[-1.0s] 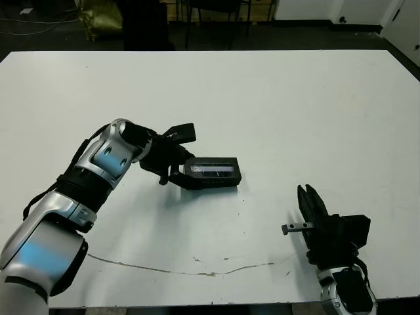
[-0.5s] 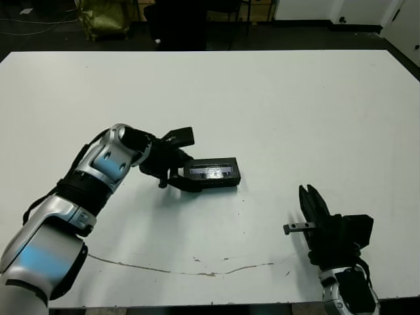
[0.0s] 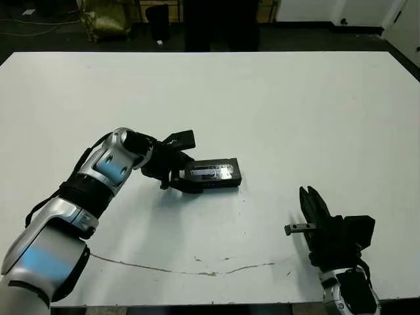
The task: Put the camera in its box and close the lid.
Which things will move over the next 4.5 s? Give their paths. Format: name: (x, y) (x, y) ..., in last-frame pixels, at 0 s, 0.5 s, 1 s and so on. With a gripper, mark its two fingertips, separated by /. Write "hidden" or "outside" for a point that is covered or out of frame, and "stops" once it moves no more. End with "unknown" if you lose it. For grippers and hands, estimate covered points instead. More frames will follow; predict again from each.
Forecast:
left gripper: (203, 192)/(199, 167) (205, 199)/(201, 159) (200, 200)/(196, 161) (176, 190)/(167, 151) (179, 171)/(170, 144) (188, 149)/(181, 136) (197, 137)/(193, 135) (210, 161)/(206, 159) (208, 169)/(204, 167) (199, 165)/(196, 163)

